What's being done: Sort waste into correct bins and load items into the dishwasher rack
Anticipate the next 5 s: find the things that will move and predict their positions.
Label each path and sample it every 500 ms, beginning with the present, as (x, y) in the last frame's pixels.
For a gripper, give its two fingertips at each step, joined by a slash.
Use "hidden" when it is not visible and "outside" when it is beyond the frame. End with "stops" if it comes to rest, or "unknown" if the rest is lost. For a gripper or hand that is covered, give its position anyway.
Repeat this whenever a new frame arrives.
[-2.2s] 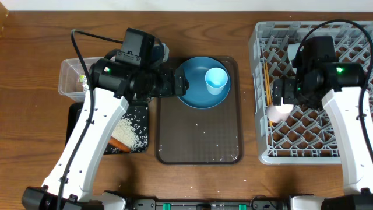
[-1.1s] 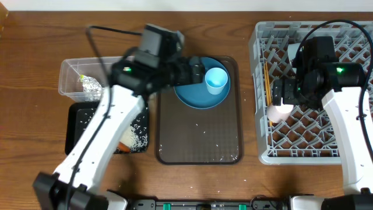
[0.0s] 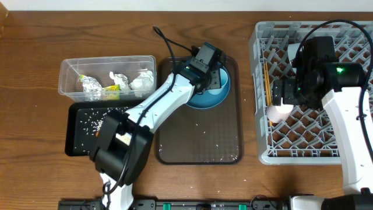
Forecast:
light blue cup: (216, 80) (216, 80) (217, 81) (217, 81) (218, 79) (210, 60) (212, 64) (217, 76) (224, 86) (232, 96) (237, 101)
robot's left gripper: (203, 79)/(217, 78) (205, 80)/(214, 79) (205, 79)/(214, 78) (205, 80)/(213, 79) (208, 80)/(208, 80) (196, 58)/(197, 58) (199, 68)/(199, 68) (202, 75)/(202, 75) (203, 77)/(203, 77) (220, 92)/(220, 92) (225, 97)/(225, 97)
robot's right gripper: (276, 97)/(309, 99) (276, 97)/(309, 99) (276, 97)/(309, 99) (276, 97)/(309, 99) (276, 97)/(309, 99) (276, 97)/(309, 99) (276, 97)/(309, 99) (251, 111)/(276, 112) (255, 110)/(265, 98) (254, 118)/(258, 96) (243, 127)/(243, 101)

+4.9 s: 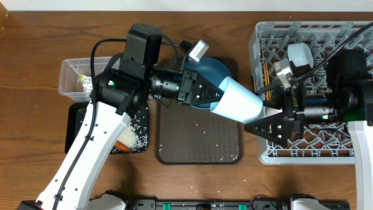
light blue cup: (237, 101) (237, 100) (236, 99) (233, 105) (240, 99) (262, 104) (285, 110) (302, 116) (308, 123) (308, 126) (306, 134)
robot's left gripper: (225, 97)/(225, 97) (225, 97)/(225, 97) (225, 97)/(225, 97) (218, 102)/(222, 102) (196, 82)/(208, 84) (179, 84)/(203, 85) stops
robot's right gripper: (245, 126)/(246, 100) (242, 124)/(241, 103) (242, 118)/(241, 101) (241, 116)/(242, 99) (246, 108)/(254, 97) (286, 99)/(305, 99) (296, 106)/(316, 108) (297, 117)/(318, 120) (304, 121)/(325, 125) (305, 121)/(325, 127) (300, 131)/(319, 137)

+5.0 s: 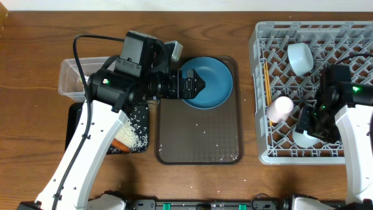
light blue cup: (306, 134) (301, 136) (302, 136) (308, 134) (309, 140) (307, 142) (303, 143) (300, 143) stops
robot's right gripper: (300, 131)/(319, 137) (295, 132)/(313, 138) (295, 132)/(313, 138) (306, 126)/(325, 133) (304, 137)/(322, 144) (303, 135)/(321, 143) (303, 131)/(320, 139) (302, 131)/(320, 139) (300, 129)/(324, 140) (292, 106)/(323, 116) (256, 92)/(280, 92)

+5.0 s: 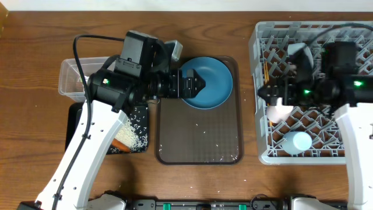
dark blue plate: (204, 83) (204, 83) (204, 83) (204, 83) (205, 82) (207, 81) (212, 82) (216, 63) (281, 64) (323, 67) (333, 74)
robot's left gripper: (179, 80)/(205, 81) (127, 59)/(156, 51) (109, 60)/(137, 50) stops
robot's right gripper: (256, 92)/(280, 92) (214, 99)/(237, 91) (181, 99)/(200, 88) (178, 106)/(191, 98) (184, 98)/(191, 94) (183, 96)/(189, 92) (187, 94)/(187, 94) (186, 79)/(186, 79) (291, 65)/(291, 65) (329, 63)/(329, 63) (345, 70)/(345, 70)

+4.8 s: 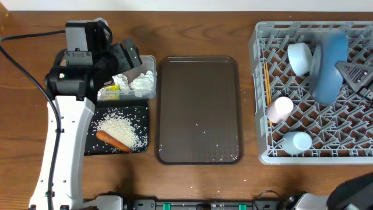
dark blue plate: (329, 68) (339, 83) (333, 83) (337, 91) (342, 98) (346, 106) (344, 109) stops
robot's right gripper: (339, 64)/(339, 64) (349, 74)/(349, 74) (345, 74)/(345, 74) (344, 77)/(344, 77) outside outside (359, 62)/(367, 81) (268, 59)/(299, 56) (252, 64)/(284, 56) (252, 64)/(284, 56) (245, 62)/(279, 50)

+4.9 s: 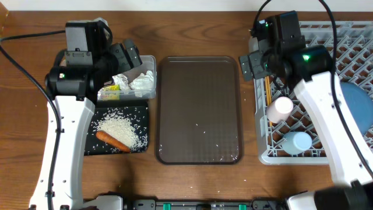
robot's left gripper: (108, 60)/(137, 50) (108, 60)/(137, 50) (108, 60)/(137, 50) (108, 60)/(137, 50) (108, 60)/(137, 50) (108, 60)/(137, 50) (108, 60)/(137, 50) (108, 60)/(137, 50) (108, 60)/(137, 50) (93, 59)/(126, 49) (46, 117)/(90, 119)
robot's right gripper: (244, 64)/(276, 53) (283, 73)/(332, 59) (330, 147)/outside (307, 140)/(353, 137) (280, 117)/(318, 111) (265, 118)/(297, 113) (263, 122)/(294, 117) stops

